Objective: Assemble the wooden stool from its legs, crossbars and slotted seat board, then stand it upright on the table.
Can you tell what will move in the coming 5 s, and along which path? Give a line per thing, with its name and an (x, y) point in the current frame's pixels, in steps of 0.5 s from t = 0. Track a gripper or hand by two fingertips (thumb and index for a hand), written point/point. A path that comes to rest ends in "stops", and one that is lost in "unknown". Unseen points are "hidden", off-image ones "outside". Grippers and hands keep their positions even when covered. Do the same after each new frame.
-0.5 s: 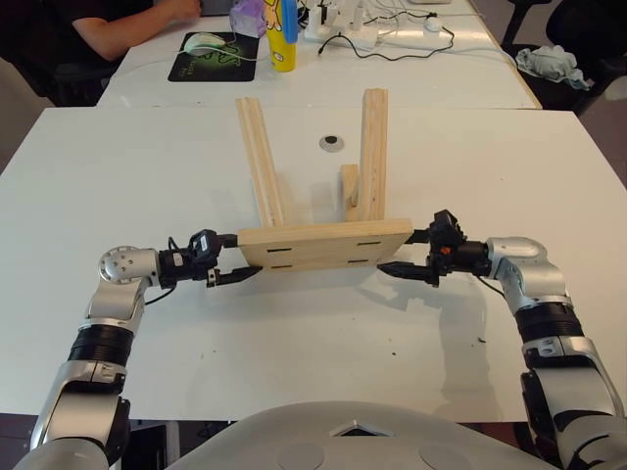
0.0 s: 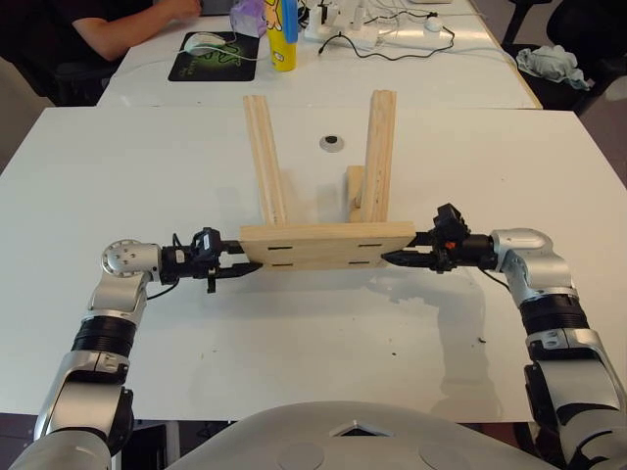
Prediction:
wooden stool: (326, 205) (340, 229) (354, 254) (336, 198) (314, 179) (319, 181) (321, 177) (322, 172) (324, 167) (326, 141) (328, 111)
left gripper: (263, 265)/(255, 247) (257, 289)/(251, 269) (252, 313)/(248, 290) (237, 199)/(230, 208) (229, 149)/(216, 178) (146, 172)/(162, 199) (166, 200)/(182, 220) (212, 229)/(220, 241) (258, 258)/(258, 263) (274, 242)/(272, 245) (283, 214)/(281, 216)
right gripper: (381, 257)/(398, 240) (416, 276)/(430, 259) (451, 295)/(462, 278) (440, 198)/(445, 211) (419, 156)/(411, 181) (487, 174)/(442, 208) (458, 205)/(421, 231) (405, 239)/(386, 254) (352, 272)/(352, 277) (340, 251)/(342, 253) (337, 217)/(339, 219)

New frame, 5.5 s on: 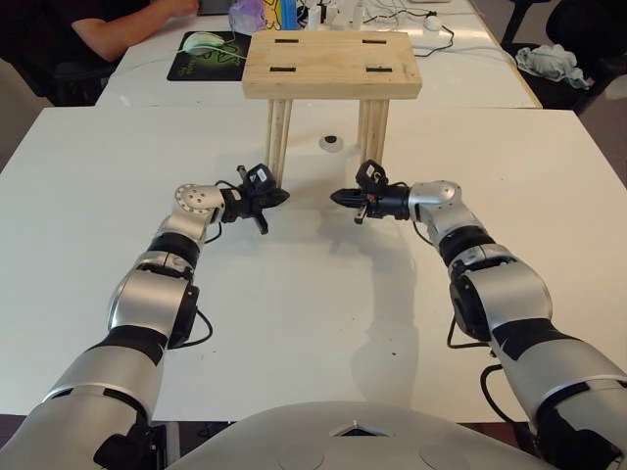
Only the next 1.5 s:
left gripper: (290, 195)/(288, 197) (279, 191)/(278, 195) (168, 151)/(169, 155) (186, 146)/(188, 150)
right gripper: (330, 196)/(332, 198) (348, 204)/(350, 208) (463, 171)/(461, 175) (442, 171)/(441, 175)
human hand: (192, 2)/(199, 7) (193, 2)/(200, 8) (193, 2)/(200, 8) (205, 22)/(217, 30)

